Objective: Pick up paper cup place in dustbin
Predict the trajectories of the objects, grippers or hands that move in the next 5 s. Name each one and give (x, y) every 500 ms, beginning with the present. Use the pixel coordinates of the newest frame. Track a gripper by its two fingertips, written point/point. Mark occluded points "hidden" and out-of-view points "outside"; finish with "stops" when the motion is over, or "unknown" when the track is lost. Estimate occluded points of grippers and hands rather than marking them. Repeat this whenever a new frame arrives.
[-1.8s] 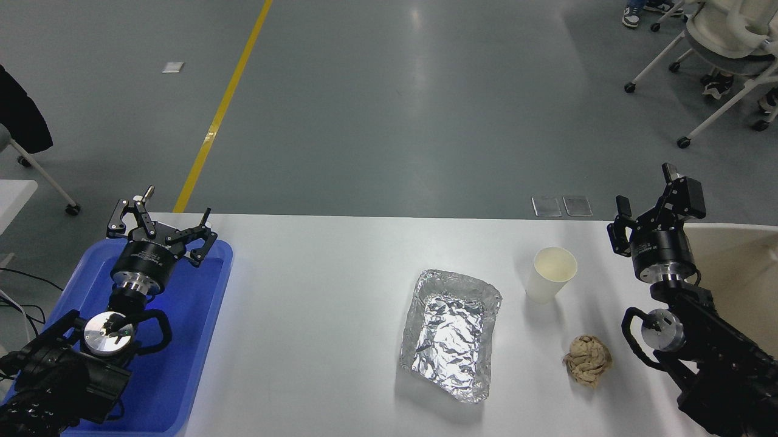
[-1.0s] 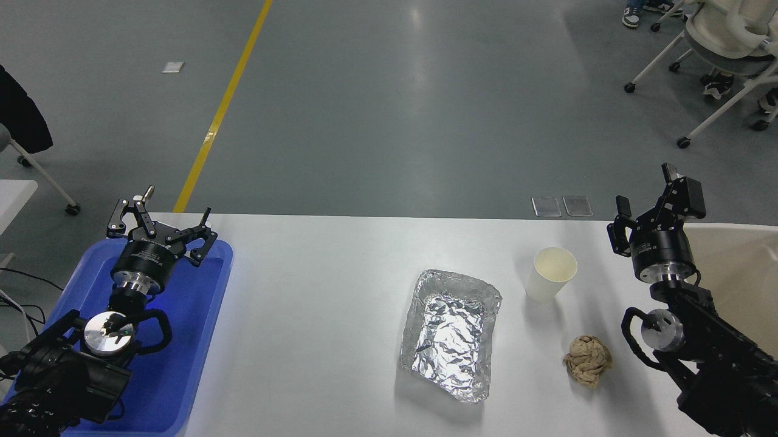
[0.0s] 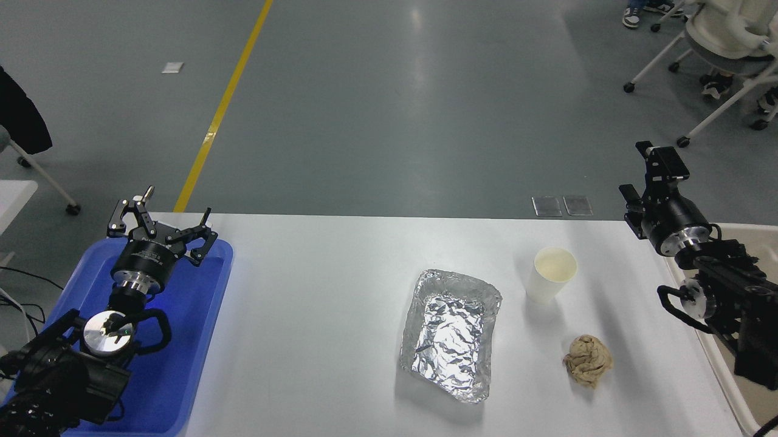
white paper cup: (551, 274) (551, 274) (551, 274) (551, 274) (551, 274) (551, 274) (551, 274) (551, 274) (553, 276) (553, 253) (577, 193)
robot's right gripper: (635, 147)/(624, 187) (613, 128)/(636, 163) (591, 143)/(635, 160) (575, 174)/(625, 186) (572, 203)/(624, 209) (565, 246)/(614, 251) (565, 261)/(611, 269) (568, 272)/(598, 279) (571, 275)/(571, 275) (570, 251)/(570, 251) (593, 192)/(593, 192)

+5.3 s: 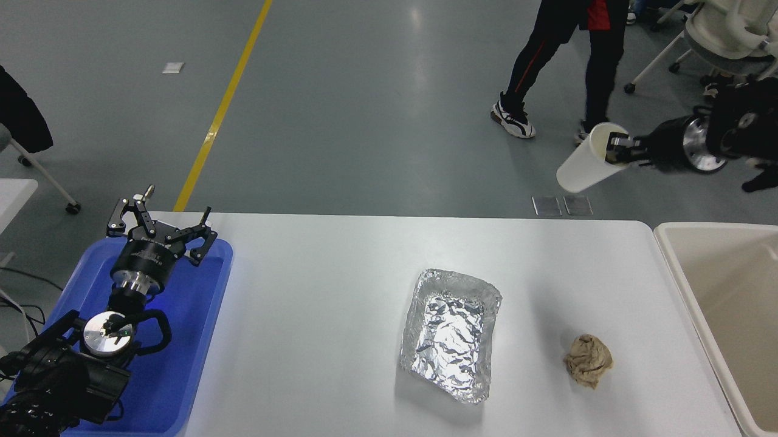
white paper cup: (592, 158) (614, 118) (678, 118) (735, 164) (776, 223) hidden (773, 308) hidden hidden hidden hidden
robot's right gripper: (614, 153)/(614, 153) (635, 119)/(635, 119) (698, 122)/(698, 122) outside outside outside outside (765, 258)/outside (636, 168)/(673, 196) (571, 163)/(614, 184) (586, 186)/(640, 206)

